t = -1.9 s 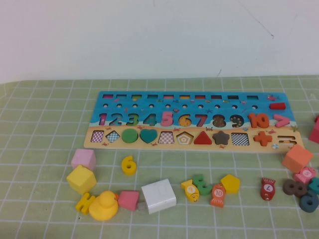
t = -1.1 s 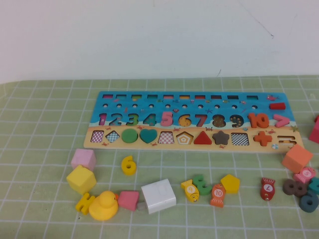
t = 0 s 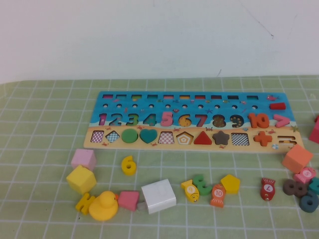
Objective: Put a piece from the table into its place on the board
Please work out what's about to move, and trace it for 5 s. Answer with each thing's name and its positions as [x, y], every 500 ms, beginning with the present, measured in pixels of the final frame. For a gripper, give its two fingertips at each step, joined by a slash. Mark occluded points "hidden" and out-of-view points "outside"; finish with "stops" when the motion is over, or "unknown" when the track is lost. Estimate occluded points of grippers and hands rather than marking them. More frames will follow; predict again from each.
yellow number 6 piece: [129, 166] [129, 166] [129, 166] [129, 166] [129, 166] [128, 166] [127, 164] [129, 167] [133, 175] [134, 178] [134, 178]
robot's left gripper: outside outside [38, 144]/[38, 144] [115, 153]/[115, 153] [121, 152]/[125, 151] [115, 163]/[136, 162] [119, 162]/[133, 162] [126, 146]/[136, 146] [132, 140]/[141, 141] [142, 151]/[150, 154] [143, 168]/[143, 169]

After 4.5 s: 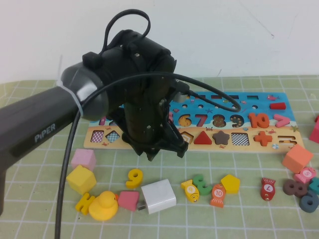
yellow number 6 piece: [134, 178] [134, 178] [134, 178] [134, 178] [134, 178] [134, 179] [134, 179] [146, 178] [151, 178] stops
robot's left gripper: [142, 151]/[150, 154] [143, 168]/[143, 169] [137, 180]/[137, 180] [127, 173]/[127, 173] [136, 174]/[136, 174] [138, 183]/[138, 183] [114, 171]/[114, 171] [128, 175]/[128, 175] [150, 161]/[150, 161] [147, 167]/[147, 167] [132, 180]/[132, 180]

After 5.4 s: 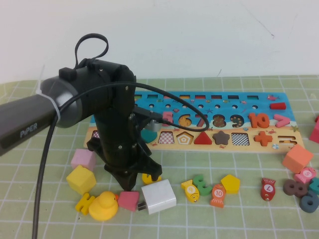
yellow number 6 piece: [152, 178] [162, 174] [167, 175] [172, 176] [175, 176] [177, 175] [180, 163] [185, 117] [181, 112] [183, 115] [185, 118]
robot's left gripper: [130, 186]/[130, 186] [150, 180]/[150, 180] [176, 161]/[176, 161] [165, 167]/[166, 167] [164, 169]/[178, 180] [168, 176]/[181, 186] [178, 163]/[189, 171] [197, 112]/[209, 116] [176, 112]/[188, 113] [179, 120]/[191, 121] [180, 118]/[192, 119]

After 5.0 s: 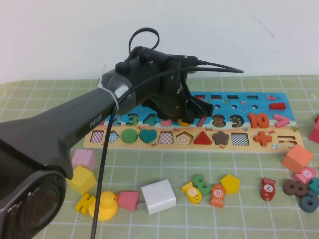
robot's left gripper: [180, 118]/[192, 119] [180, 119]/[192, 120] [181, 120]/[192, 122] [180, 121]/[192, 123] [180, 121]/[192, 123] [180, 121]/[191, 123] [178, 123]/[195, 126] [182, 103]/[200, 106] [193, 82]/[193, 82] outside outside

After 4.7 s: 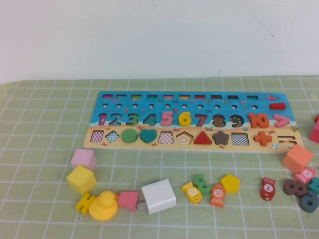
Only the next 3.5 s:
robot's left gripper: outside outside [13, 145]/[14, 145] [68, 237]/[68, 237] outside outside outside outside

